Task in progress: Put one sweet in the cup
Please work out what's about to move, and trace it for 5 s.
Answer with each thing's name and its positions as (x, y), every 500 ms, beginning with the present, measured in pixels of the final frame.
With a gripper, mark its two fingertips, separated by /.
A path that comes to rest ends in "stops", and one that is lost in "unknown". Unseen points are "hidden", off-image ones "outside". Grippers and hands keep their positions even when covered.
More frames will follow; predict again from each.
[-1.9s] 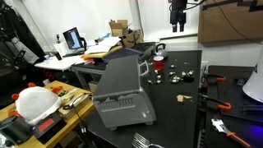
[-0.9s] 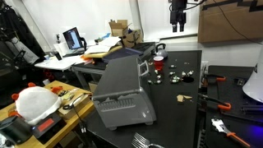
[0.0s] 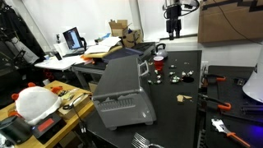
gripper: (177, 38)/(172, 40) (172, 50)/(167, 53) (166, 62)/(161, 66) (165, 70)/(160, 76) (164, 73)/(159, 79) (164, 73)/(159, 79) (160, 74)/(155, 80) (158, 77)/(154, 83) (154, 78)/(152, 85) stops

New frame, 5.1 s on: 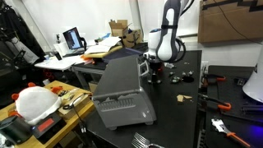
green and white wrapped sweet: (150, 82) (150, 82) (150, 82) (150, 82) hidden hidden hidden hidden (152, 75) (159, 82) (164, 87)
gripper: (155, 77)/(154, 84) (159, 77)/(158, 84) (156, 75)/(155, 83) (153, 78)/(152, 85) (150, 78)/(150, 85) (151, 79)/(150, 86) (150, 82)/(150, 85) (150, 83)/(150, 83) (150, 83)/(150, 84) (149, 78)/(149, 79) (151, 74)/(151, 75)

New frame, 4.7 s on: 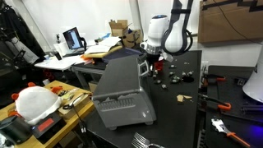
gripper: (149, 75)/(149, 76) (154, 75)/(154, 78) (164, 72)/(163, 79) (166, 71)/(163, 78) (165, 70)/(162, 77) (165, 70)/(162, 77) (165, 70)/(162, 77) (164, 69)/(160, 76) (165, 72)/(161, 78) (168, 75)/(163, 82) (169, 79)/(162, 86)

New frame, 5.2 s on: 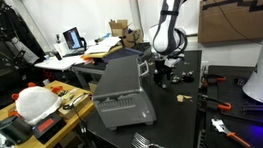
gripper: (168, 80)/(161, 86) (167, 82)/(159, 88) (166, 83)/(159, 88) (163, 86)/(161, 87) (166, 84)/(161, 87) (171, 81)/(162, 88) (173, 83)/(164, 90) (174, 84)/(166, 91) (173, 83)/(167, 91) stops

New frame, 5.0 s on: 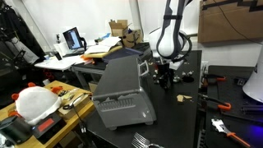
green and white wrapped sweet: (166, 87) (166, 87) (166, 87) (166, 86) (164, 81) (163, 75) (160, 68) (156, 59) (155, 55) (157, 54) (158, 55)
gripper: (171, 83)/(167, 90) (169, 85)/(165, 91) (167, 87)/(166, 88) (166, 87)/(165, 88) (166, 83)/(166, 84) (165, 76)/(164, 77) (161, 69)/(160, 70) (156, 60)/(155, 61) (155, 56)/(154, 57) (158, 54)/(156, 54) (159, 55)/(157, 55)

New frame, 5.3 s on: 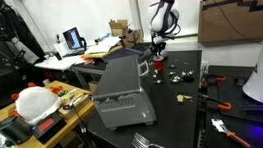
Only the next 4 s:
gripper: (159, 55)/(156, 56) (161, 53)/(153, 56) (162, 52)/(152, 56) (167, 51)/(159, 56) (174, 49)/(166, 54) (173, 43)/(164, 48) (171, 38)/(163, 43) (174, 29)/(166, 34) (175, 27)/(168, 31)

